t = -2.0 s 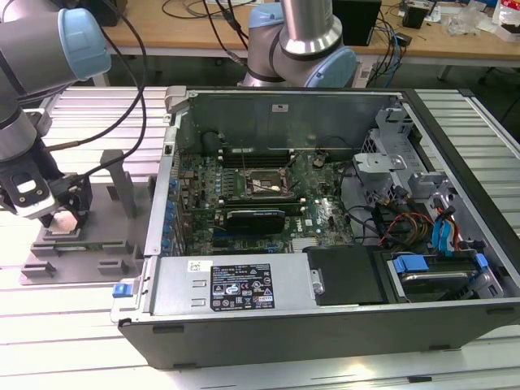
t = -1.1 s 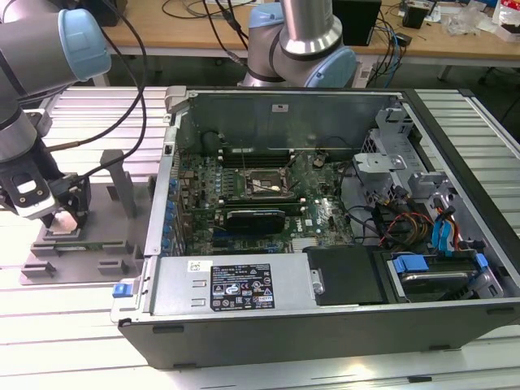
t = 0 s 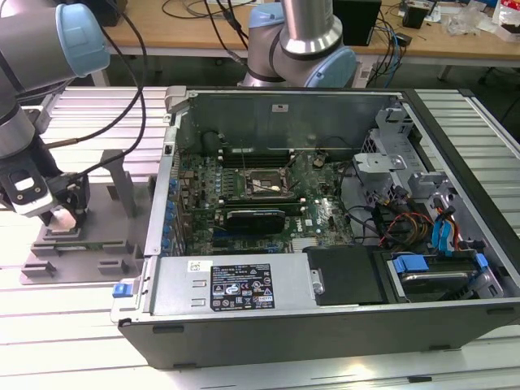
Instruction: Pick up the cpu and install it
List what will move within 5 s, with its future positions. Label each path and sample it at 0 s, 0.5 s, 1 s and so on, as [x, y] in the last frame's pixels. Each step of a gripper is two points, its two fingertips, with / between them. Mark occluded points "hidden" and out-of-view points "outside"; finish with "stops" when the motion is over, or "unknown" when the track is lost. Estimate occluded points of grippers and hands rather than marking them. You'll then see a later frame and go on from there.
square silver CPU: [63, 220] [60, 217] [57, 212] [52, 207] [49, 204] [47, 200] [45, 198] [43, 195] [41, 192] [39, 190] [37, 187]
gripper: [84, 223]/[58, 225] [82, 220]/[55, 222] [79, 215]/[52, 217] [75, 209]/[47, 211] [74, 206]/[45, 208] [72, 203]/[43, 206] [71, 201]/[42, 203] [69, 198]/[39, 200] [67, 195]/[37, 198] [65, 193]/[36, 195] [64, 191]/[34, 193]

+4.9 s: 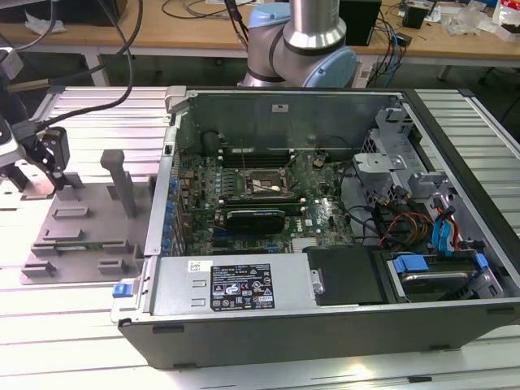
square silver CPU: [37, 188] [36, 185] [35, 183] [33, 180] [31, 177] [28, 173] [25, 169] [24, 166] [22, 164] [21, 162] [19, 159]
gripper: [64, 191]/[34, 193] [63, 189]/[33, 191] [61, 186]/[31, 189] [59, 183]/[28, 186] [58, 180]/[26, 183] [55, 177]/[24, 179] [53, 172]/[21, 174] [52, 170]/[19, 172] [51, 168]/[18, 171] [50, 166]/[17, 168] [48, 164]/[15, 166]

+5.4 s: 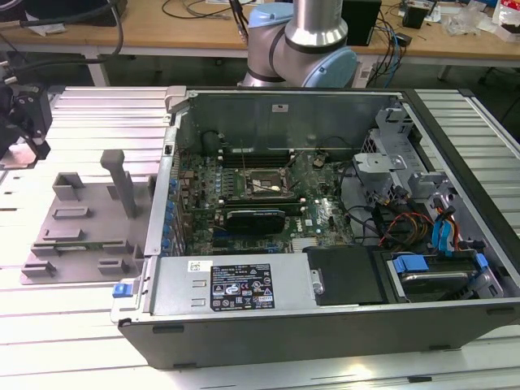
square silver CPU: [18, 158] [17, 156] [16, 154] [15, 152] [15, 150] [13, 147] [12, 143] [15, 142] [18, 140] [27, 140] [37, 139]
gripper: [47, 162]/[14, 164] [46, 160]/[13, 162] [46, 159]/[12, 161] [46, 158]/[12, 161] [45, 155]/[11, 157] [43, 152]/[9, 154] [42, 149]/[7, 152] [40, 146]/[5, 149] [48, 146]/[13, 149] [57, 146]/[23, 148] [64, 146]/[29, 148]

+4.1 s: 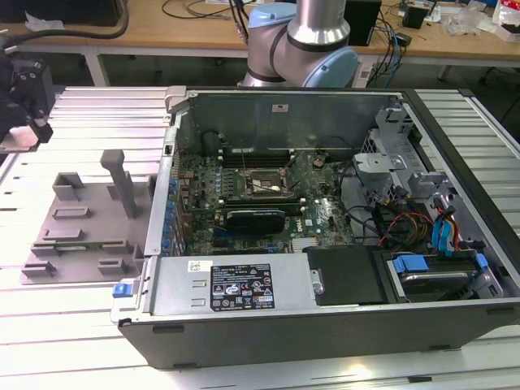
square silver CPU: [19, 140] [29, 139] [39, 139] [49, 139] [56, 139] [60, 139] [62, 138] [63, 138] stops
gripper: [51, 146]/[16, 149] [58, 146]/[24, 148] [65, 146]/[31, 148] [78, 145]/[43, 148] [84, 145]/[50, 148] [88, 145]/[54, 148] [89, 145]/[55, 147] stops

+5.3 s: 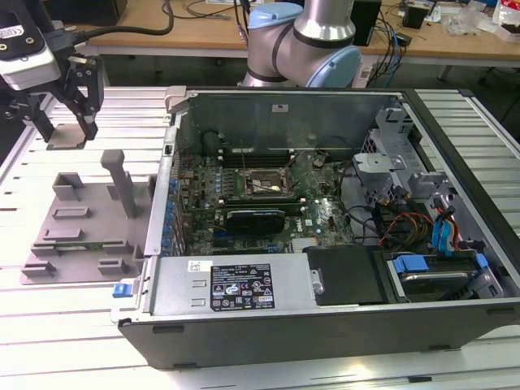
square silver CPU: [67, 136] [72, 136] [77, 136] [82, 136] [91, 136] [101, 136] [110, 136] [125, 136] [144, 136] [161, 135] [187, 135]
gripper: [94, 143]/[60, 145] [95, 142]/[61, 145] [99, 142]/[65, 145] [109, 142]/[75, 144] [117, 142]/[83, 144] [125, 142]/[91, 144] [135, 141]/[101, 144] [149, 141]/[115, 144] [167, 141]/[134, 143] [183, 140]/[150, 143] [202, 140]/[169, 143]

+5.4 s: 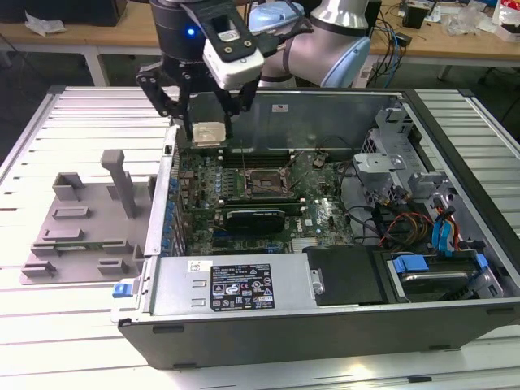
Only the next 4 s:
square silver CPU: [209, 135] [230, 135] [246, 135] [254, 135] [261, 136] [267, 136] [270, 136] [273, 143] [275, 148]
gripper: [225, 139]/[193, 142] [246, 139]/[214, 142] [264, 139]/[232, 141] [272, 142]/[240, 144] [279, 142]/[248, 144] [282, 140]/[252, 141] [284, 141]/[255, 142] [286, 147]/[258, 148] [287, 152]/[259, 154]

